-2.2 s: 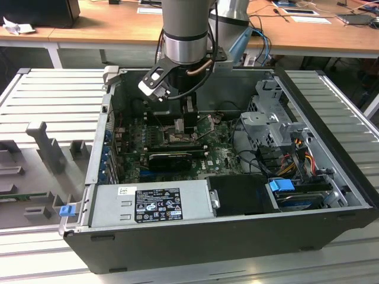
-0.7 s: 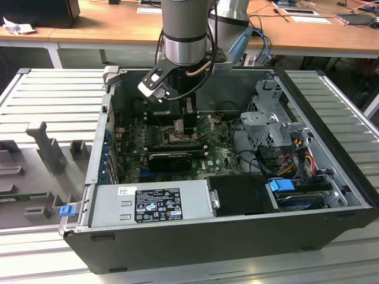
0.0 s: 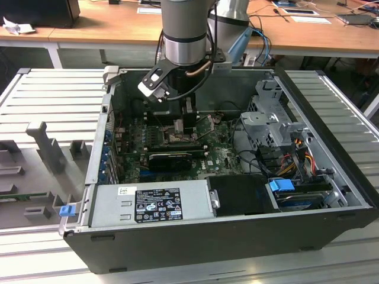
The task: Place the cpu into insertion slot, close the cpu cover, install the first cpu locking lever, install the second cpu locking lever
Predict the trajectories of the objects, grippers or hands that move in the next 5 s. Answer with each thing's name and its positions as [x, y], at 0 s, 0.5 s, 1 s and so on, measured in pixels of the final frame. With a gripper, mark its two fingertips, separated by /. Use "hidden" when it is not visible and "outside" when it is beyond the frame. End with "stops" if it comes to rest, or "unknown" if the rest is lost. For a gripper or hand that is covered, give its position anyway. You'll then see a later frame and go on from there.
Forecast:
square silver CPU: [184, 126] [182, 128] [180, 130] [180, 131] [179, 131] stops
gripper: [188, 134]/[186, 122] [186, 135]/[184, 123] [184, 138]/[182, 126] [183, 139]/[182, 127] [183, 139]/[181, 127] [183, 140]/[181, 128] [182, 140]/[181, 128] stops

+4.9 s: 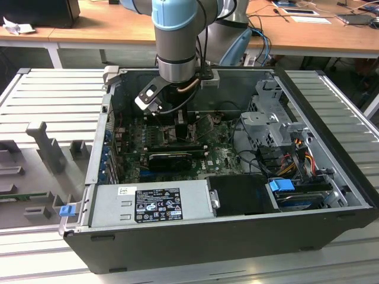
gripper: [181, 143]/[180, 129] [181, 143]/[180, 129] [182, 141]/[180, 127] [181, 137]/[180, 129] [181, 133]/[181, 131] [181, 131]/[181, 131] stops

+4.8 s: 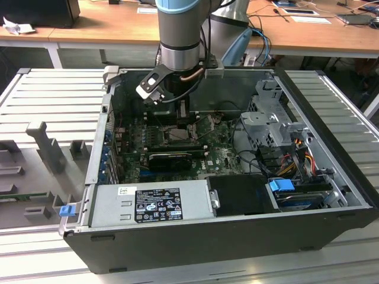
gripper: [182, 129]/[182, 129] [182, 129]/[182, 129] [182, 128]/[182, 128] [183, 127]/[183, 127] [184, 126]/[184, 126] [184, 125]/[184, 124] [186, 124]/[186, 124] [186, 122]/[186, 122] [187, 122]/[187, 122] stops

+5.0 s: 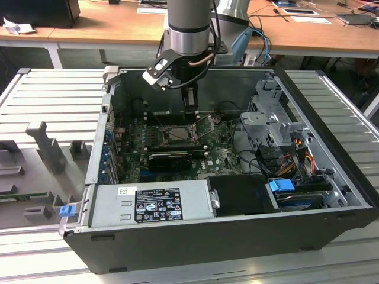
gripper: [189, 120]/[189, 120] [190, 119]/[190, 119] [191, 117]/[191, 117] [191, 116]/[191, 115] [192, 115]/[192, 115] [192, 114]/[192, 114] [194, 114]/[194, 113] [197, 113]/[197, 113] [201, 113]/[201, 113] [207, 113]/[207, 113] [209, 113]/[209, 113]

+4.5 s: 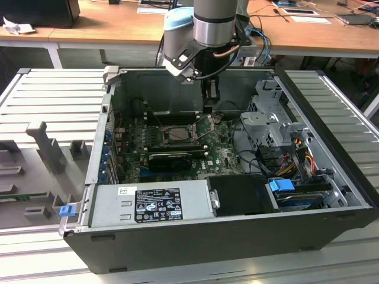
gripper: [207, 113]/[207, 113] [209, 113]/[209, 113] [210, 113]/[210, 113] [212, 113]/[212, 113] [214, 113]/[214, 113] [215, 113]/[215, 113] [216, 113]/[216, 113] [218, 113]/[218, 113] [220, 113]/[220, 113] stops

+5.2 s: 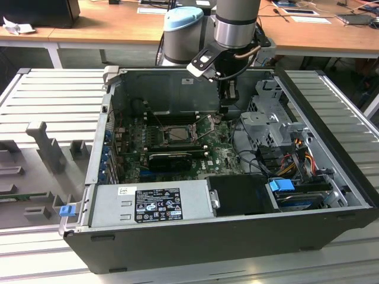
gripper: [223, 113]/[223, 113] [224, 113]/[224, 113] [225, 113]/[225, 113] [227, 113]/[227, 113] [228, 115]/[228, 114] [227, 117]/[227, 116] [225, 120]/[225, 119] [223, 123]/[223, 123] [218, 123]/[218, 123] [213, 123]/[213, 123] [211, 124]/[211, 123]

